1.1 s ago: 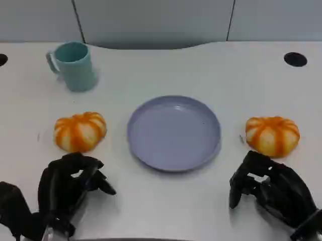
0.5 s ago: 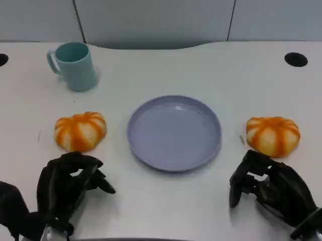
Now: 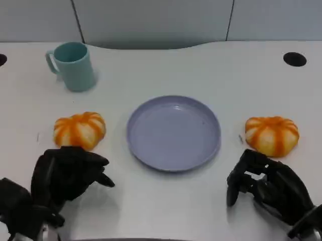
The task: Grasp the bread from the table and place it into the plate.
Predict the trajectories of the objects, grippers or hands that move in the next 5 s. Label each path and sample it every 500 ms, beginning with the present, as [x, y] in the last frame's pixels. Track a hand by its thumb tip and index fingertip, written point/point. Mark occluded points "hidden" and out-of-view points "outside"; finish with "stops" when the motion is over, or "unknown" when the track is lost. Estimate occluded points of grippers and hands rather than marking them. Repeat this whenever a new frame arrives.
orange striped bread roll: [80, 132] [80, 132] [80, 132] [80, 132] [80, 132] [80, 132] [82, 134] [82, 139] [72, 128] [73, 102] [120, 95]
left black robot hand: [114, 185]/[108, 162] [102, 157]/[88, 118] [91, 130]/[67, 73] [95, 132]/[75, 84] [98, 136]/[84, 95] [99, 142]/[92, 105] [99, 149]/[96, 119] [97, 153]/[100, 133] [91, 141]/[96, 128] [102, 107]/[96, 93] [152, 78]/[138, 66]
right black robot hand: [229, 181]/[230, 205] [227, 180]/[228, 204] [224, 180]/[225, 204] [226, 182]/[228, 207] [226, 185]/[230, 210] [227, 188]/[232, 215] [229, 192]/[235, 222] [230, 194]/[235, 226] [228, 191]/[232, 220] [225, 183]/[227, 210] [221, 181]/[223, 207]

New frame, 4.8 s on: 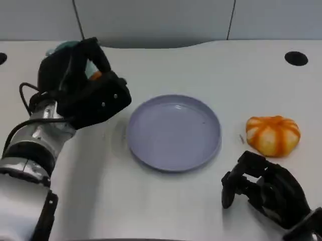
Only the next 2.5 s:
orange striped bread roll: [87, 89] [169, 103] [188, 133] stops
left black robot hand: [125, 82]/[108, 71] [193, 72]/[182, 58] [215, 83]/[206, 67] [164, 122]/[150, 102] [113, 160]/[93, 137] [119, 170]/[97, 149]
right black robot hand: [223, 181]/[225, 207] [217, 180]/[219, 206] [216, 177]/[219, 207] [216, 176]/[219, 204] [215, 174]/[219, 201] [225, 179]/[229, 205]

